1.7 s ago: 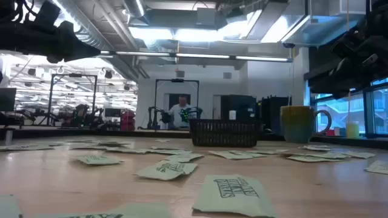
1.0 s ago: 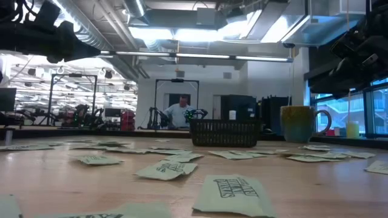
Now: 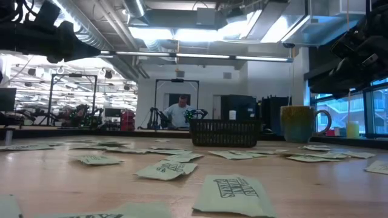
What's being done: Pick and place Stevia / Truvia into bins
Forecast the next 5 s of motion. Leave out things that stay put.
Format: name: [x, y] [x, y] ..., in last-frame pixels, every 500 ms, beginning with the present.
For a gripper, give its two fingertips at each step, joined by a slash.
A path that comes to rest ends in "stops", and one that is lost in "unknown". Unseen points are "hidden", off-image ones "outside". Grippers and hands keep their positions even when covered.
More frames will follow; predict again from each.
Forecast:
robot's right gripper: [314, 89]/[312, 91] [314, 89]/[312, 91] [314, 89]/[312, 91] [314, 89]/[312, 91] [314, 89]/[312, 91] [314, 89]/[312, 91] [314, 89]/[312, 91] [314, 89]/[312, 91] [313, 88]/[312, 90] [313, 88]/[311, 90] [306, 73]/[304, 76]

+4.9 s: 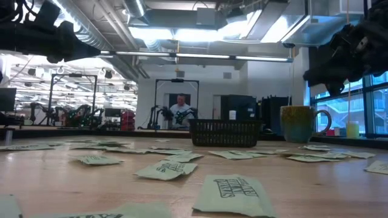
green stevia packet: [316, 148] [316, 148] [316, 148] [316, 148] [316, 148] [316, 148] [316, 147] [315, 146] [313, 142] [298, 129] hidden
robot's right gripper: [306, 74]/[304, 77] [304, 68]/[303, 71] [302, 59]/[301, 62] [289, 71]/[289, 74] [307, 129]/[309, 129] [311, 138]/[314, 138] [308, 138]/[313, 139] [313, 153]/[317, 153] [314, 152]/[314, 152] [276, 116]/[276, 116] [231, 96]/[231, 96]

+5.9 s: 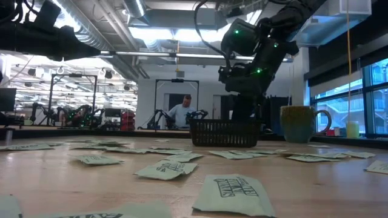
green stevia packet: [319, 146] [319, 146] [319, 146] [319, 146] [319, 146] [318, 145] [283, 119] hidden hidden hidden [231, 114]
robot's right gripper: [231, 128]/[232, 128] [261, 102]/[263, 102] [310, 112]/[313, 111] [318, 136]/[321, 136] [324, 147]/[327, 146] [329, 152]/[330, 151] [301, 131]/[302, 131] [245, 92]/[245, 92] [238, 124]/[238, 124] [238, 124]/[238, 124] [238, 113]/[238, 113]

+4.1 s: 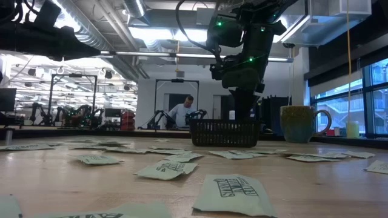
green stevia packet: hidden hidden [230, 114] [221, 119] hidden hidden hidden hidden hidden hidden hidden
green stevia packet: [263, 152] [263, 152] [263, 152] [263, 152] [263, 152] [263, 152] [263, 152] [262, 148] [265, 148] [270, 150] [273, 151]
robot's right gripper: [237, 124]/[238, 124] [239, 122]/[239, 122] [236, 113]/[237, 113] [228, 118]/[229, 118] [230, 129]/[231, 129] [252, 107]/[251, 107] [273, 127]/[271, 127] [278, 151]/[277, 149] [284, 158]/[283, 157] [292, 147]/[291, 147] [276, 138]/[276, 137]

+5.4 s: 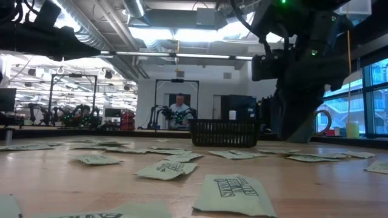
green stevia packet: [273, 151] [283, 151] [288, 151] [290, 150] [289, 146] [269, 121] [233, 85] [229, 113] hidden hidden hidden
robot's right gripper: [283, 140]/[281, 140] [295, 152]/[294, 151] [296, 157]/[294, 156] [304, 160]/[302, 158] [304, 158]/[304, 158] [285, 128]/[285, 128] [239, 87]/[239, 87] [234, 117]/[234, 117] [235, 126]/[235, 126] [235, 126]/[235, 126] [262, 101]/[262, 101]

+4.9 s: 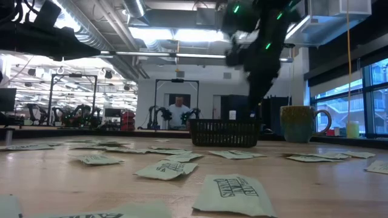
green stevia packet: [359, 154] [359, 154] [359, 154] [359, 154] [359, 154] [359, 154] [359, 154] [358, 154] [353, 154] [351, 154] [350, 154]
robot's right gripper: [251, 111]/[251, 111] [322, 115]/[322, 115] [354, 138]/[353, 137] [359, 154]/[358, 154] [369, 165]/[368, 164] [362, 161]/[362, 161] [362, 160]/[360, 159] [366, 164]/[366, 164] [341, 143]/[341, 143] [356, 157]/[354, 155] [358, 162]/[358, 162]

